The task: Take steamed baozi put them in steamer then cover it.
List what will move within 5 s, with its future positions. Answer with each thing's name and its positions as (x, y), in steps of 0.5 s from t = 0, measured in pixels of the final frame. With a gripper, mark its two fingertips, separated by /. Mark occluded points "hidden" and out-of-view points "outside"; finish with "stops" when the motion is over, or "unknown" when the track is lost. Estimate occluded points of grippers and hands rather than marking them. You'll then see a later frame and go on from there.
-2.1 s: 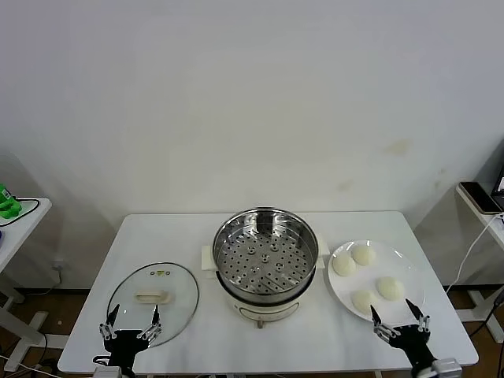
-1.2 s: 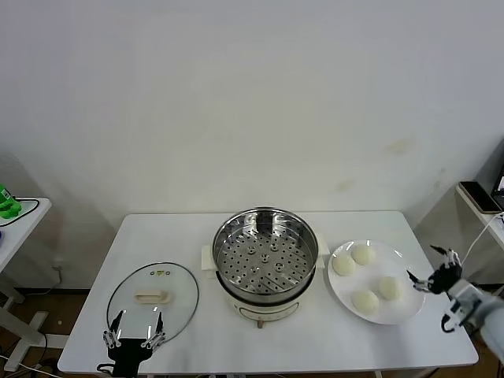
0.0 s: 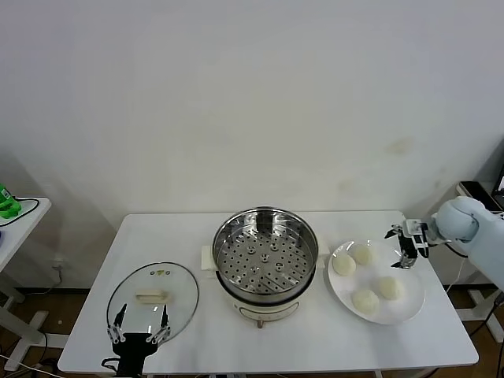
white steamed bun: (363, 254) (363, 254) (363, 254) (363, 253) (364, 249) (375, 226) (338, 185) (280, 190) (269, 213) (264, 227) (262, 230)
robot's left gripper: (126, 305)/(164, 307) (122, 302)/(160, 304) (121, 303)/(160, 305) (123, 302)/(162, 303) (125, 301)/(163, 303) (129, 301)/(167, 303) (126, 301)/(165, 304) (121, 301)/(160, 303) (118, 299)/(157, 300) stops
robot's right gripper: (382, 242)/(387, 268) (367, 242)/(372, 267) (364, 244)/(369, 267) (363, 248)/(366, 265) (367, 241)/(370, 257) (370, 207)/(373, 225) (319, 171)/(326, 191) (265, 190)/(280, 206) (259, 216)/(277, 225) (254, 228)/(273, 233) (252, 230)/(272, 235)

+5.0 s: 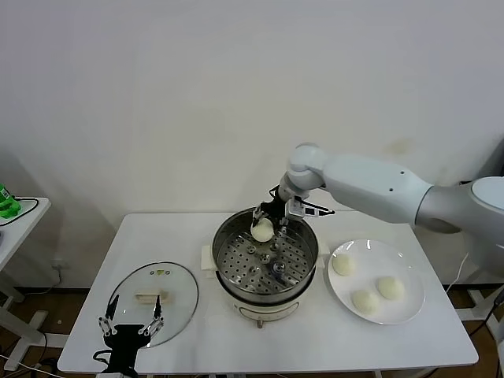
white steamed bun: (343, 265) (343, 265) (343, 265) (343, 265) (343, 265) (343, 265) (343, 265) (343, 265) (344, 260) (351, 244) (327, 220)
robot's left gripper: (118, 296)/(157, 297) (120, 296)/(159, 296) (126, 296)/(165, 298) (139, 294)/(178, 298) (141, 294)/(179, 298) (140, 297)/(178, 301) (140, 299)/(178, 303) (141, 300)/(179, 304) (141, 300)/(179, 304) (146, 299)/(184, 303) (151, 294)/(188, 299)
robot's right gripper: (253, 230)/(272, 235) (249, 223)/(276, 230) (280, 195)/(306, 210) (345, 218)/(363, 243) (358, 241)/(368, 268) (351, 252)/(357, 278) (343, 255)/(347, 280) (343, 258)/(346, 279) (342, 259)/(343, 274) (351, 234)/(352, 250) (325, 202)/(326, 221)

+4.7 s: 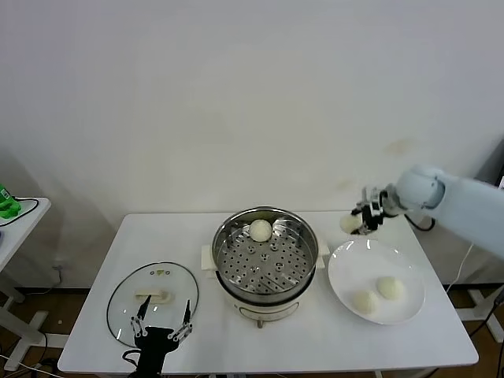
white steamed bun: (351, 224) (307, 217) (268, 226) (245, 238) (238, 244) stops
robot's left gripper: (150, 297)/(188, 302) (149, 290)/(186, 296) (141, 282)/(180, 286) (139, 278)/(178, 283) (140, 278)/(179, 283) (142, 279)/(181, 284) (147, 283)/(185, 289) (152, 286)/(189, 293) (147, 288)/(185, 294) (138, 290)/(177, 296) (138, 291)/(176, 297)
robot's right gripper: (347, 211)/(347, 228) (300, 206)/(301, 225) (260, 226)/(260, 245) (242, 235)/(241, 252) (239, 240)/(239, 258) (241, 236)/(241, 264) (269, 217)/(271, 246) (344, 223)/(352, 254) (375, 260)/(390, 290) (369, 278)/(383, 307) (363, 287)/(375, 315)

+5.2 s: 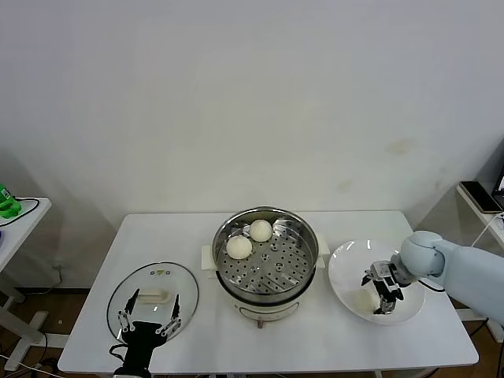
white steamed bun: (365, 301) (363, 299) (368, 282) (348, 236) (303, 224) (268, 241) (258, 254) (257, 261) (256, 268) stops
robot's left gripper: (138, 291)/(176, 297) (139, 292)/(178, 297) (142, 290)/(180, 295) (141, 290)/(179, 295) (133, 290)/(172, 294) (127, 291)/(167, 294) (127, 291)/(167, 293) (128, 290)/(168, 293) (130, 290)/(169, 293) (128, 288)/(167, 291) (133, 285)/(171, 290)
robot's right gripper: (361, 288)/(371, 315) (360, 292)/(367, 312) (366, 275)/(372, 294) (346, 219)/(353, 239) (287, 214)/(300, 232) (254, 241)/(273, 253) (248, 260)/(269, 267) (248, 270)/(269, 274) (245, 270)/(274, 276) (252, 247)/(282, 257) (311, 213)/(335, 233)

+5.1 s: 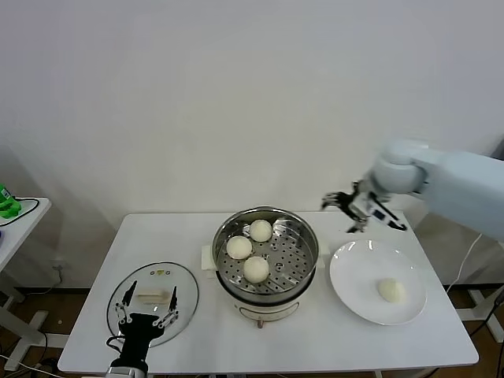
white steamed bun: (391, 290) (391, 290) (391, 290) (391, 290) (390, 290) (389, 283) (388, 272) (354, 232) (324, 230) (297, 239) (281, 246)
robot's left gripper: (135, 284)/(174, 289) (143, 283)/(181, 289) (144, 286)/(181, 292) (144, 289)/(181, 295) (144, 289)/(181, 295) (144, 289)/(181, 295) (147, 288)/(184, 295) (155, 285)/(192, 292) (151, 281)/(188, 288) stops
robot's right gripper: (328, 215)/(351, 237) (384, 246)/(402, 273) (393, 266)/(404, 294) (393, 276)/(400, 304) (389, 278)/(394, 304) (388, 281)/(391, 300) (388, 269)/(390, 287) (355, 225)/(356, 244) (297, 207)/(297, 227) (282, 229)/(281, 248) (282, 240)/(282, 259)

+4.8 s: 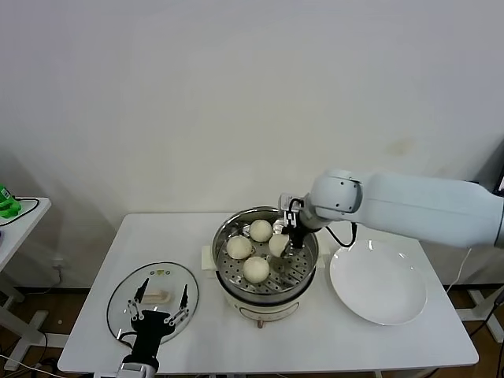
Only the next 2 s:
robot's left gripper: (147, 281)/(185, 287) (147, 281)/(185, 287) (148, 282)/(185, 288) (146, 281)/(183, 287) (128, 279)/(164, 284)
robot's right gripper: (281, 238)/(281, 258) (284, 241)/(284, 260) (286, 242)/(286, 261) (287, 231)/(288, 260) (288, 201)/(284, 232)

